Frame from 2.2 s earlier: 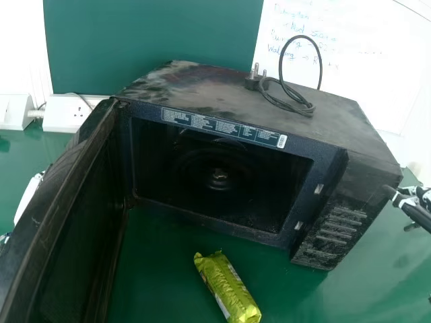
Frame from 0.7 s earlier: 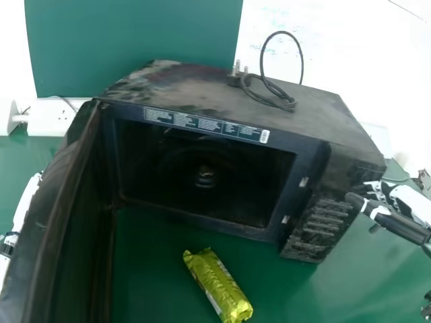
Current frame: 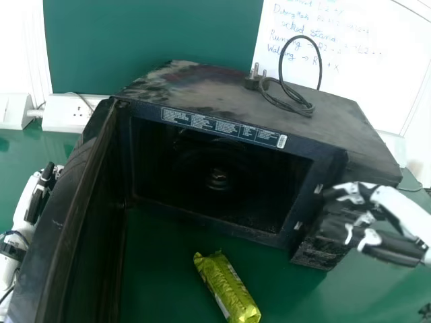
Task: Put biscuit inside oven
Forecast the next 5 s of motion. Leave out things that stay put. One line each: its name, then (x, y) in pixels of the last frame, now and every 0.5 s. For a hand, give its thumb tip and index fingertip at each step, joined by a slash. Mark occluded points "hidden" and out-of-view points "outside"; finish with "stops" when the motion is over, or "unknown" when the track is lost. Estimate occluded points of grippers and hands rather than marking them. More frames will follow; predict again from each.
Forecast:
left robot hand: (51, 163)/(67, 172) (51, 162)/(67, 171) (53, 161)/(67, 170) (53, 161)/(68, 170) (55, 160)/(70, 168) (57, 160)/(71, 168) stops
right robot hand: (318, 229)/(323, 194) (272, 252)/(279, 215) (237, 286)/(252, 245) (228, 293)/(246, 258) (240, 288)/(265, 251) (232, 286)/(257, 250) (213, 300)/(238, 262) (200, 307)/(230, 265) (198, 306)/(230, 268) (205, 304)/(236, 270) (206, 306)/(236, 273)

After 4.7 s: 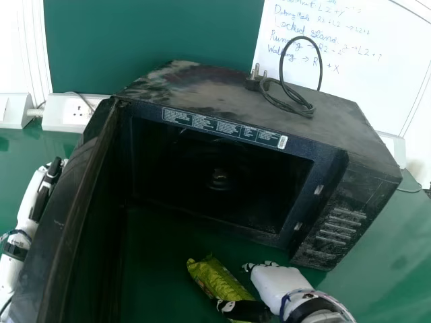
yellow-green biscuit packet: (226, 289) (223, 290) (222, 290) (222, 290) (223, 291) (225, 290) (228, 290) (230, 290) (232, 292) (238, 271) (236, 244)
right robot hand: (209, 303)/(240, 271) (204, 307)/(233, 274) (201, 308)/(229, 274) (203, 303)/(230, 271) (205, 298)/(231, 268) (208, 292)/(232, 266) (212, 287)/(233, 265) (215, 283)/(235, 265) (217, 287)/(236, 269) (224, 260)/(246, 242) (223, 233)/(246, 214)

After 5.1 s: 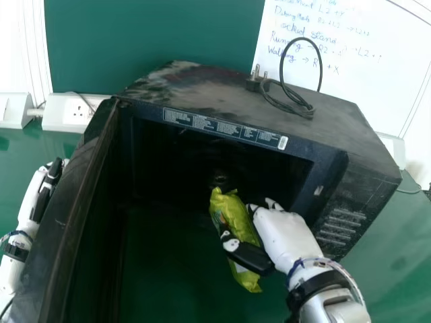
yellow-green biscuit packet: (236, 239) (224, 213) (214, 188) (206, 172) (204, 167) (211, 166) (219, 167) (215, 171) (207, 176) (204, 180) (204, 181)
right robot hand: (223, 227)/(246, 208) (213, 203)/(238, 184) (203, 178)/(227, 161) (195, 162)/(219, 146) (192, 157)/(215, 141) (199, 157)/(219, 141) (208, 160)/(226, 144) (205, 172)/(226, 150) (199, 191)/(223, 159) (199, 206)/(228, 164) (228, 213)/(259, 163)

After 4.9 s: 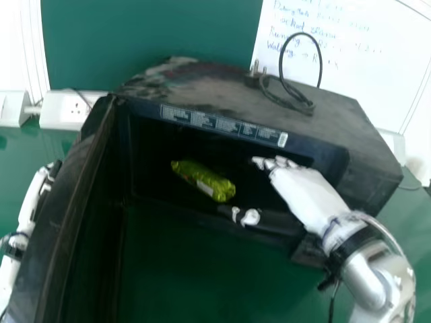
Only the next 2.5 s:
black microwave door: (75, 234) (75, 234) (104, 237) (135, 232) (171, 214) (207, 196)
left robot hand: (59, 161)/(73, 167) (60, 161)/(73, 167) (64, 162)/(88, 158) (73, 170)/(101, 154) (90, 186)/(113, 159) (106, 202)/(125, 164)
right robot hand: (218, 209)/(250, 161) (269, 225)/(296, 168) (334, 180)/(362, 144) (374, 152)/(403, 131) (378, 149)/(407, 132) (382, 145)/(411, 132)

